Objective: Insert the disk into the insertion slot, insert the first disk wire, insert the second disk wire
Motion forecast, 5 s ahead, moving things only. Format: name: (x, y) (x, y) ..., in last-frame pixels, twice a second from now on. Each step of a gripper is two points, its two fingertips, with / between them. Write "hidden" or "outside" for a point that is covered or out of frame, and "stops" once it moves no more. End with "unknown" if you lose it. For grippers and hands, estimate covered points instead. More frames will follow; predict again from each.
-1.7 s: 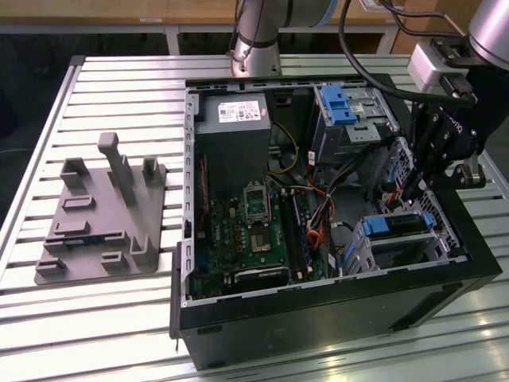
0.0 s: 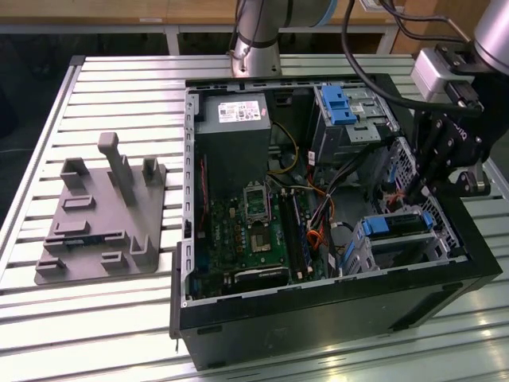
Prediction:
gripper: (421, 178)/(424, 181) (424, 181)/(426, 184) (425, 183)/(427, 186) (425, 184)/(427, 187) (425, 185)/(428, 189) (425, 186)/(427, 190) stops

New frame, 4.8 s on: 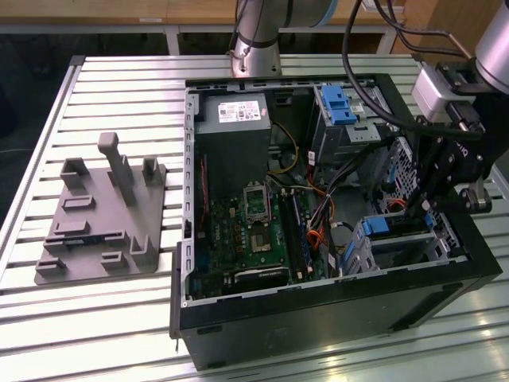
gripper: (424, 189)/(427, 193) (424, 190)/(426, 193) (424, 190)/(426, 194) (423, 191)/(426, 194) (423, 191)/(426, 195) (422, 192)/(425, 196) (422, 193)/(425, 197) (421, 187)/(428, 198) (424, 177)/(435, 192) (428, 169)/(440, 184) (428, 169)/(440, 183)

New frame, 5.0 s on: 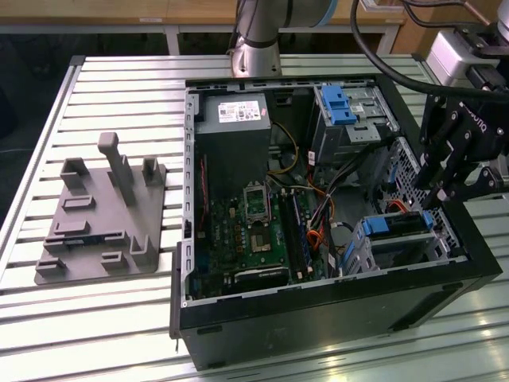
gripper: (428, 169)/(440, 183) (428, 169)/(440, 183) (428, 169)/(440, 183) (425, 166)/(437, 180) (421, 168)/(432, 182) (418, 170)/(429, 183) (418, 165)/(430, 178) (414, 160)/(425, 172) (407, 160)/(418, 172) (401, 159)/(412, 171) (397, 160)/(409, 171)

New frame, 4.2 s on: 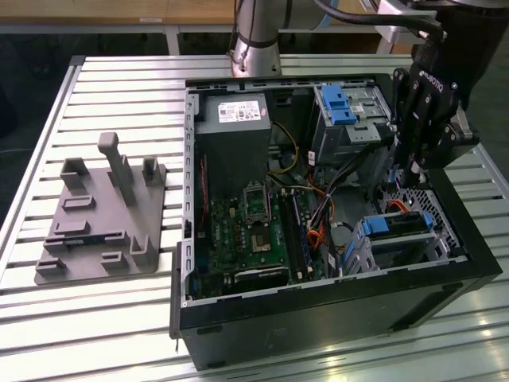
gripper: (405, 159)/(416, 171) (399, 159)/(410, 171) (396, 160)/(408, 171) (395, 160)/(407, 172) (395, 162)/(407, 172) (392, 165)/(405, 176) (388, 167)/(401, 177) (387, 166)/(399, 175) (389, 169)/(402, 177) stops

